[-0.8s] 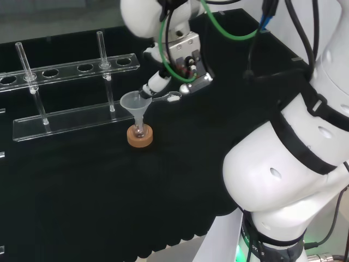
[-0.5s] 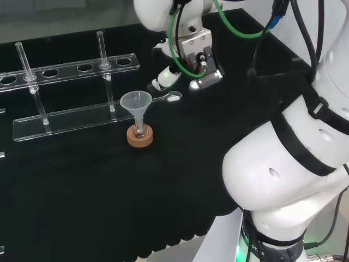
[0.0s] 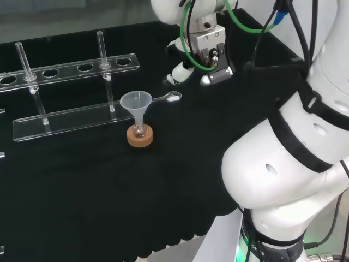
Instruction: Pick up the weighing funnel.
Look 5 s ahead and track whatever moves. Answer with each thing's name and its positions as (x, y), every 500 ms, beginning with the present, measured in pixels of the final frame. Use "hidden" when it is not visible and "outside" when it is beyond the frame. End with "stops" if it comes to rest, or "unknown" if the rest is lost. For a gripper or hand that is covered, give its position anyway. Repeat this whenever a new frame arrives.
robot's hand: (166, 65) (176, 69) (175, 71) (169, 83) (166, 90) (162, 92) (166, 93) (166, 94) (166, 94) (175, 95) (170, 96)

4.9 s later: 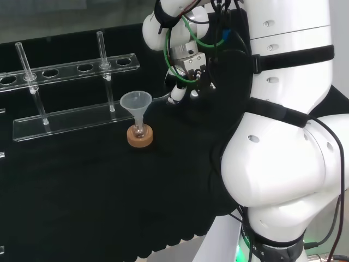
clear glass weighing funnel: (168, 98) (168, 98) (168, 98) (168, 98) (168, 98) (168, 98) (168, 98) (171, 97) (174, 97) (176, 86) (179, 77)
robot's hand: (170, 96) (170, 97) (172, 97) (171, 97) (175, 97) (170, 98) (170, 98) (178, 99) (180, 100) (182, 89) (186, 78)

